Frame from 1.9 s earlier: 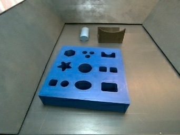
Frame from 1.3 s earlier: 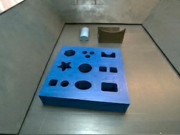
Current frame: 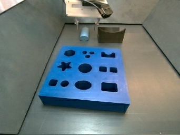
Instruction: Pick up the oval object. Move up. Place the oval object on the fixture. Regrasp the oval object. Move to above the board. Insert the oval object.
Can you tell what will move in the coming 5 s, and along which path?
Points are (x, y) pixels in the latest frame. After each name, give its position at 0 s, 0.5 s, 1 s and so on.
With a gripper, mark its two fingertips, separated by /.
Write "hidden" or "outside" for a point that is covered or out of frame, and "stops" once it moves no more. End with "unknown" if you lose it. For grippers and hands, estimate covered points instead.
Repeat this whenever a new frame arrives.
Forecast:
light blue oval peg: (84, 34) (84, 34) (84, 35) (84, 34) (84, 32) (84, 25) (84, 14) (87, 8) (91, 6) (97, 6) (104, 4)
gripper: (95, 31)/(80, 30) (92, 34)/(77, 33) (88, 34)/(82, 33) (89, 33)/(82, 32) (89, 32)/(82, 31) (89, 23)/(82, 22) (89, 12)/(82, 12) outside (95, 4)/(87, 3) (101, 5)/(93, 4) (106, 5)/(98, 5)

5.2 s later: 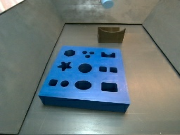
light blue oval peg: (107, 3) (112, 0) (113, 4) (113, 15) (112, 25) (112, 27) (112, 29) stops
gripper: (110, 3)/(102, 3) (116, 2)/(108, 2) (116, 4)/(108, 4) (115, 21)/(107, 21) (114, 33)/(107, 33) (120, 30)/(104, 29) (122, 19)/(105, 18) (125, 8)/(107, 6) (129, 2)/outside (128, 2)/outside (127, 0)/outside

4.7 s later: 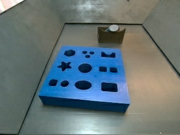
light blue oval peg: (112, 29) (112, 29) (112, 29) (112, 29) (112, 29) (112, 29) (112, 29) hidden hidden (110, 21) (110, 11)
gripper: (128, 1)/outside outside outside outside outside (121, 10)/(103, 9) (119, 22)/(102, 22) (119, 30)/(103, 30) (115, 30)/(106, 30) (114, 23)/(106, 23) (115, 12)/(106, 12)

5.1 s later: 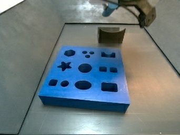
light blue oval peg: (111, 9) (108, 0) hidden hidden hidden hidden (85, 0) (85, 17) (85, 36) (85, 53) (84, 61)
gripper: (115, 10)/(106, 10) outside outside outside outside outside outside (98, 8)/(77, 6) (97, 37)/(77, 34) (96, 52)/(79, 49) (94, 59)/(78, 56)

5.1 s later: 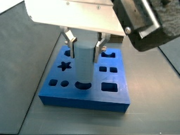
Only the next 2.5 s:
light blue oval peg: (84, 62) (82, 67) (82, 71) (84, 73) (87, 75) (81, 81)
gripper: (94, 60)/(78, 57) (93, 66)/(77, 63) (90, 69)/(75, 66) (93, 70)/(79, 67) (95, 74)/(81, 71) (86, 83)/(73, 80)

